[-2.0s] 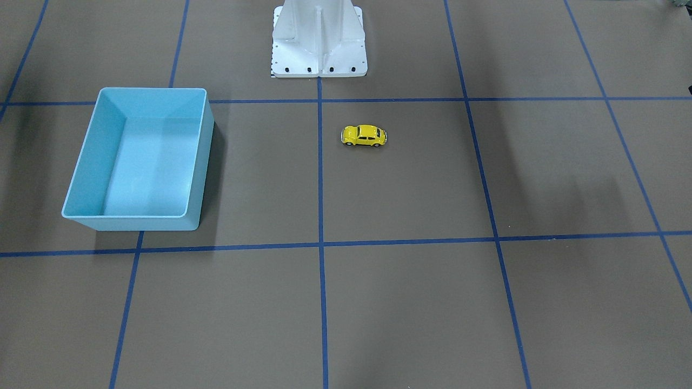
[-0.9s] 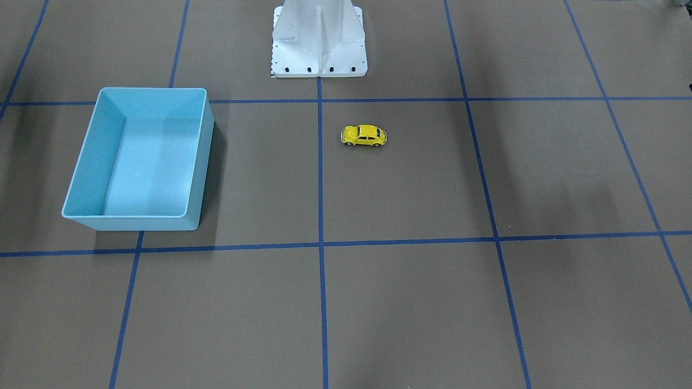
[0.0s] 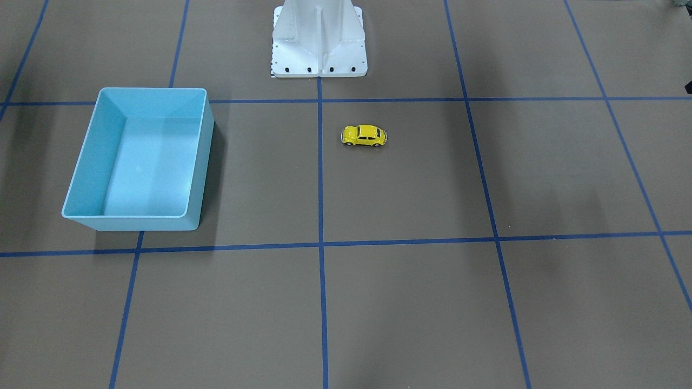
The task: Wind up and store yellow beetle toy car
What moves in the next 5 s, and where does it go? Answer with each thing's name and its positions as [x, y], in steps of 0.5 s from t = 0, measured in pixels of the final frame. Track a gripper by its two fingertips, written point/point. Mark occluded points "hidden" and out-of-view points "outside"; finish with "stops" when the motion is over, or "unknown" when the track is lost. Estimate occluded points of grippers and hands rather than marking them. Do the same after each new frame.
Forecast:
robot's left gripper: outside/[683, 93] [668, 129]/[629, 115] [592, 151]/[556, 127] [508, 154]/[480, 125] [452, 150]/[435, 120] [404, 160]/[396, 129] [368, 152]/[363, 121] [352, 145]/[348, 116] stops

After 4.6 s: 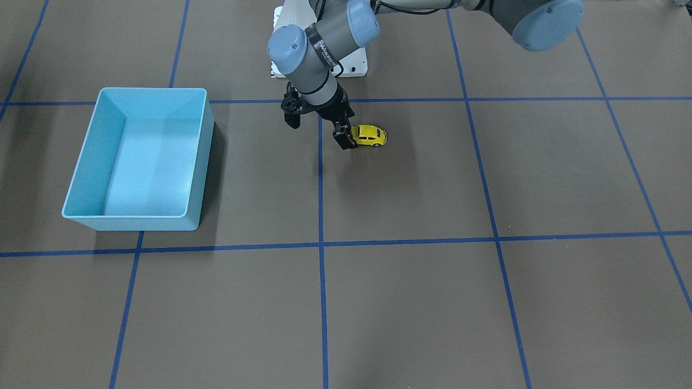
yellow beetle toy car: [363, 135] [363, 135] [363, 135] [376, 140] [405, 150] [435, 161] [454, 169] [468, 174] [473, 178] [477, 181] [481, 182]
robot's left gripper: [353, 146]/[350, 117] [352, 146]/[349, 117] [352, 147]/[349, 119] [352, 145]/[350, 127] [357, 146]/[355, 130] [415, 168]/[410, 151] [440, 182]/[436, 164] [455, 183]/[452, 164] [470, 189]/[467, 171] stops

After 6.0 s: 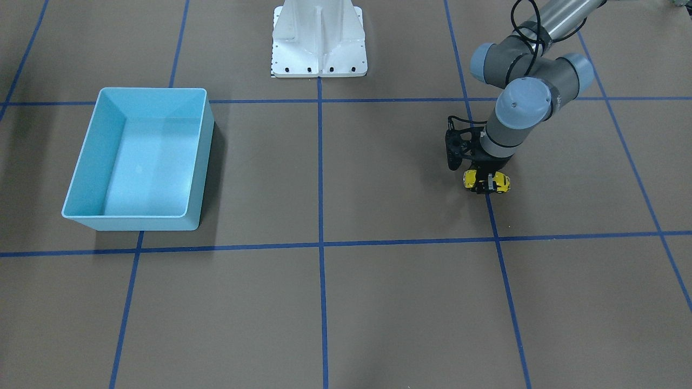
yellow beetle toy car: [487, 182] [491, 178] [496, 174] [503, 173] [510, 172] [517, 170] [525, 168] [532, 165] [520, 171] [506, 178] [491, 185]
robot's left gripper: [473, 189]/[470, 172] [476, 185]/[474, 168] [482, 182]/[480, 165] [490, 181]/[488, 164] [496, 179]/[494, 163] [503, 176]/[501, 160] [511, 175]/[508, 158] [518, 172]/[515, 155] [525, 171]/[522, 155] [516, 179]/[512, 162] [484, 196]/[479, 178]

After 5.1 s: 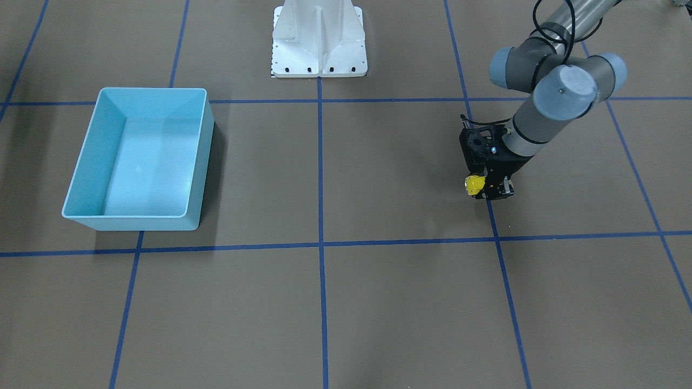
yellow beetle toy car: [488, 187] [477, 183] [466, 179] [462, 176] [467, 174] [471, 173] [476, 172] [480, 171] [486, 170] [493, 169] [501, 168]
robot's left gripper: [475, 196]/[470, 178] [446, 187]/[441, 169] [443, 186]/[439, 168] [451, 183]/[448, 166] [454, 182]/[451, 165] [458, 181]/[456, 164] [463, 180]/[460, 163] [468, 178]/[465, 162] [471, 177]/[469, 161] [481, 176]/[478, 160] [487, 175]/[484, 159]

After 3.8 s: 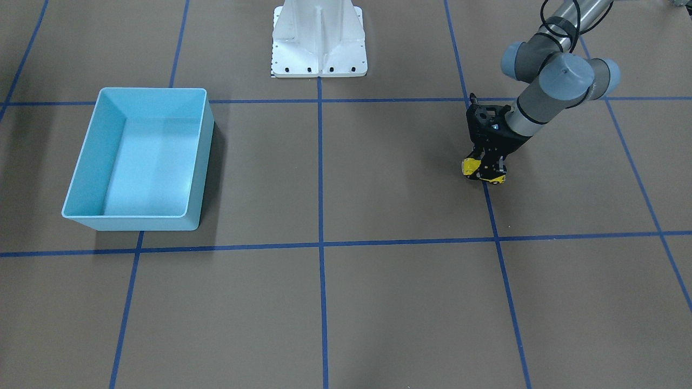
yellow beetle toy car: [483, 171] [491, 169] [498, 168] [507, 168] [517, 168] [527, 168] [523, 169] [516, 169] [432, 155] [295, 133] [260, 127]
robot's left gripper: [470, 178]/[467, 162] [478, 177]/[475, 161] [485, 175]/[482, 159] [493, 175]/[490, 159] [504, 174]/[500, 158] [513, 176]/[510, 160] [521, 177]/[518, 161] [535, 184]/[530, 162] [552, 190]/[542, 161] [583, 192]/[567, 162] [622, 177]/[593, 154]

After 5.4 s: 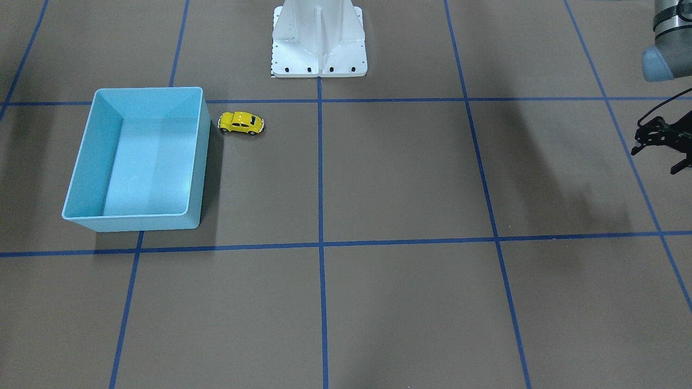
robot's left gripper: [666, 171]/[631, 154] outside/[668, 151] outside outside outside outside outside stops
robot's right gripper: outside outside outside outside outside [102, 81]/[49, 107] [191, 51]/[157, 84] [209, 67]/[194, 99] [238, 86]/[229, 117] [246, 97]/[241, 127] [246, 99]/[241, 128]

